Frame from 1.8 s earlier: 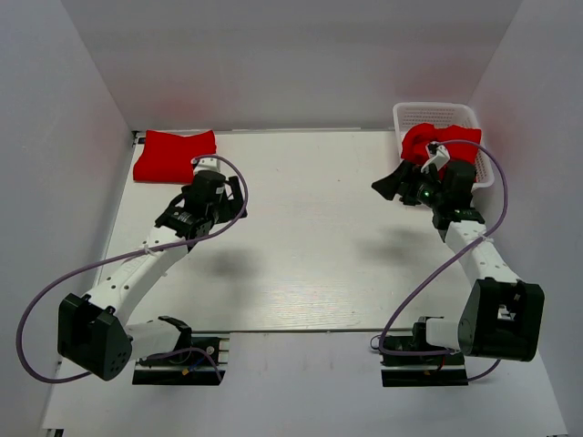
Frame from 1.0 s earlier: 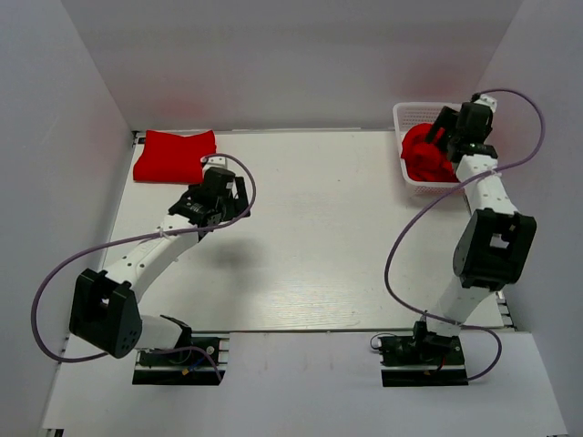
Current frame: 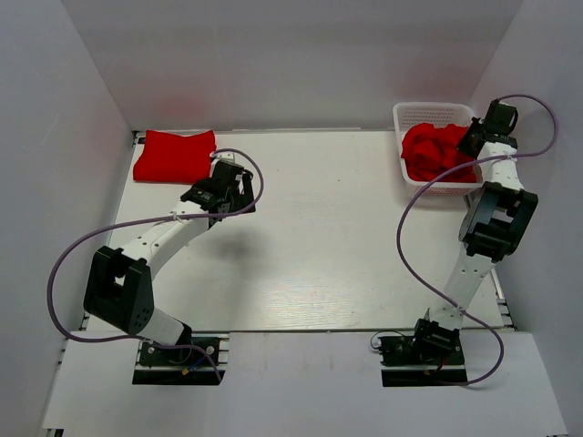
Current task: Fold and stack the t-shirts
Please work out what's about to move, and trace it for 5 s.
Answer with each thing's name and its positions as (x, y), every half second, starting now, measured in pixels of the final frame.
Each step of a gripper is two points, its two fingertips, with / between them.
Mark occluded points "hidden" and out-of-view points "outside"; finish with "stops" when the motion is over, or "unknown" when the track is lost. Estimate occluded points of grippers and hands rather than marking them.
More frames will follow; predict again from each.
red t-shirt: (444, 150) (468, 128) (466, 94) (404, 97) (317, 174) (291, 219) stops
robot's left gripper: (218, 208)/(247, 205) (218, 207)/(247, 204) (221, 205)/(250, 201) (215, 203)/(245, 198) (199, 206)/(229, 196) (197, 217)/(228, 207) (228, 228)/(256, 227) (272, 261)/(295, 270) (278, 255)/(300, 263) (286, 254)/(286, 254) (285, 227)/(285, 227)
robot's right gripper: (461, 148)/(461, 148) (519, 70)/(519, 70) outside outside (328, 105)/(331, 99) (322, 168)/(341, 164) (343, 202)/(367, 201) (348, 217)/(373, 217) (352, 224)/(378, 225) (352, 226)/(377, 226) (334, 246)/(357, 244)

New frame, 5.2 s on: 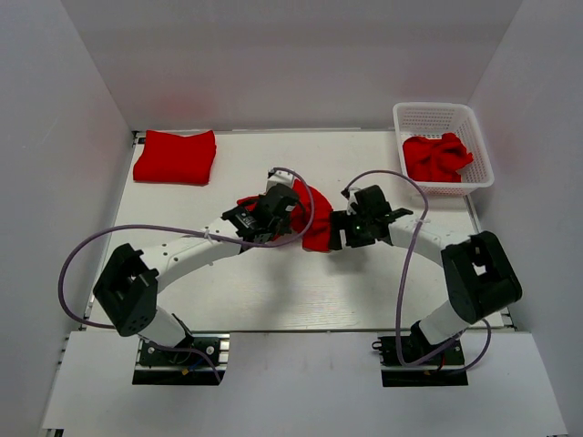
red t-shirt: (292, 215) (292, 214) (297, 197) (315, 169) (322, 159) (329, 197) (319, 244) (319, 235) stops
robot's left gripper: (282, 219)/(282, 219) (273, 215)/(273, 215) (257, 148)/(257, 148) (213, 97)/(213, 97) (106, 82)/(106, 82) (158, 105)/(158, 105) (208, 187)/(233, 184) (230, 163)/(258, 164) (292, 226)/(313, 243) (311, 248)/(328, 269) (312, 250)/(326, 269)
robot's right gripper: (328, 247)/(349, 244) (328, 244)/(329, 244) (352, 182)/(352, 182) (426, 110)/(426, 110) (560, 77)/(560, 77) (532, 92)/(532, 92) (380, 146)/(404, 140) (369, 134)/(399, 131) (350, 235)/(375, 239) (346, 240)/(370, 246) (350, 240)/(374, 247)

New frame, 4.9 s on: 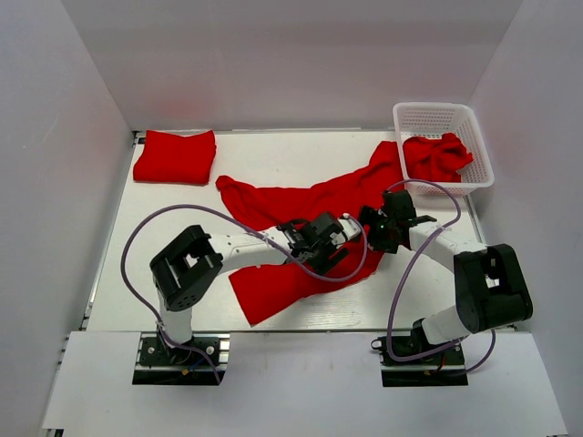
red t-shirt: (319, 235) (319, 235) (319, 235) (319, 233) (316, 228) (314, 217) (315, 212) (326, 221) stops
robot's left gripper: (312, 248)/(326, 267) (315, 255)/(323, 266) (320, 259)/(320, 259) (315, 197)/(315, 197) (284, 145)/(284, 145) (258, 120)/(258, 120) (240, 110)/(240, 110) (219, 100)/(243, 100) (222, 107)/(247, 111) (208, 187)/(234, 187) (210, 196)/(235, 200)
robot's right gripper: (350, 240)/(374, 248) (352, 239)/(376, 247) (353, 238)/(376, 247) (353, 239)/(376, 247) (353, 235)/(376, 242) (355, 231)/(379, 235) (367, 236)/(393, 239) (378, 242)/(405, 245) (377, 221)/(405, 223) (339, 233)/(365, 230) (331, 245)/(356, 242)

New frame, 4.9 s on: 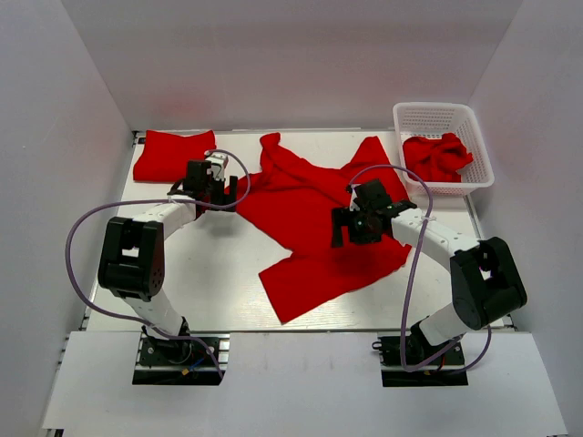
red t-shirt: (328, 223) (328, 223) (328, 223) (329, 222) (330, 221) (316, 221) (309, 219) (302, 217) (302, 217) (302, 216) (302, 207)
robot's left gripper: (210, 200)/(235, 204) (211, 196)/(234, 199) (209, 181)/(227, 183) (222, 189)/(226, 189) (222, 210)/(222, 210) (224, 270)/(224, 270) (227, 281)/(227, 281) (223, 277)/(223, 277) (222, 276)/(222, 276) (220, 276)/(220, 276) (217, 238)/(217, 238)
robot's right gripper: (332, 245)/(356, 242) (333, 250)/(358, 248) (345, 254)/(371, 253) (353, 251)/(380, 252) (357, 242)/(384, 244) (351, 224)/(377, 224) (342, 206)/(367, 204) (350, 275)/(377, 271) (348, 299)/(374, 297) (362, 295)/(362, 295) (365, 243)/(365, 243)

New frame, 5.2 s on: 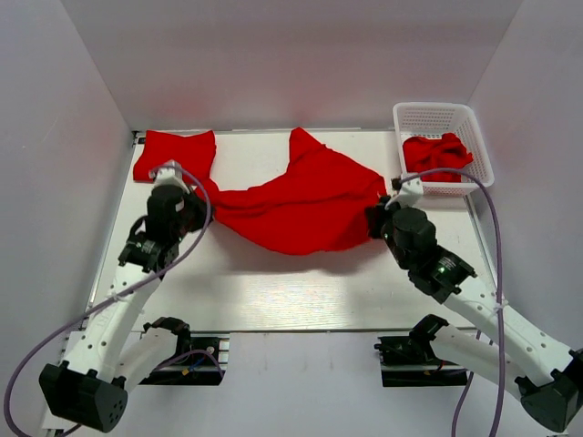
red t-shirt: (302, 202) (302, 169) (322, 161) (331, 208) (308, 230) (303, 224) (305, 220) (305, 223) (305, 226) stops
robot's left gripper: (212, 206)/(212, 206) (175, 111)/(175, 111) (124, 57)/(124, 57) (127, 66)/(127, 66) (217, 133)/(217, 133) (228, 156)/(228, 156) (222, 152)/(222, 152) (215, 162)/(215, 162) (209, 164)/(209, 164) (205, 192)/(216, 190) (201, 165)/(227, 159)
robot's right gripper: (367, 207)/(367, 207) (421, 101)/(421, 101) outside outside (372, 85)/(372, 85) (364, 129)/(364, 129) (369, 143)/(369, 143) (377, 166)/(377, 166) (385, 178)/(385, 178) (379, 219)/(390, 222) (364, 183)/(389, 188)

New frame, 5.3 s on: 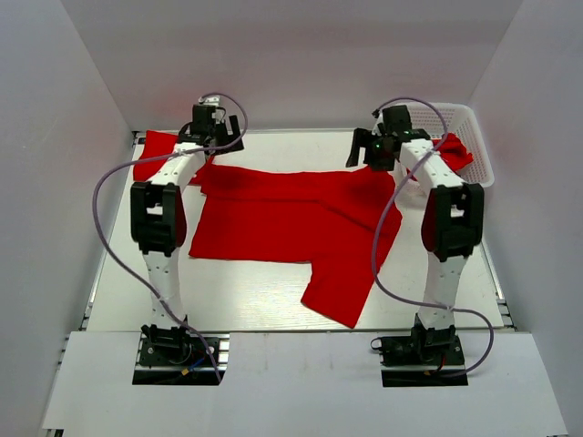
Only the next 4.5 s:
red t-shirt: (305, 229) (307, 224) (310, 219) stops
robot's left gripper: (217, 150)/(241, 145) (219, 171)/(242, 166) (222, 167)/(244, 160) (226, 157)/(249, 152) (189, 203)/(216, 192) (189, 255)/(207, 243) (201, 245)/(202, 244) (200, 246)/(200, 246) stops
robot's right gripper: (348, 165)/(371, 169) (346, 171)/(367, 176) (352, 158)/(373, 164) (356, 156)/(379, 158) (332, 216)/(356, 202) (336, 267)/(359, 251) (335, 273)/(359, 258) (331, 288)/(355, 273) (333, 307)/(356, 292) (344, 297)/(344, 297)

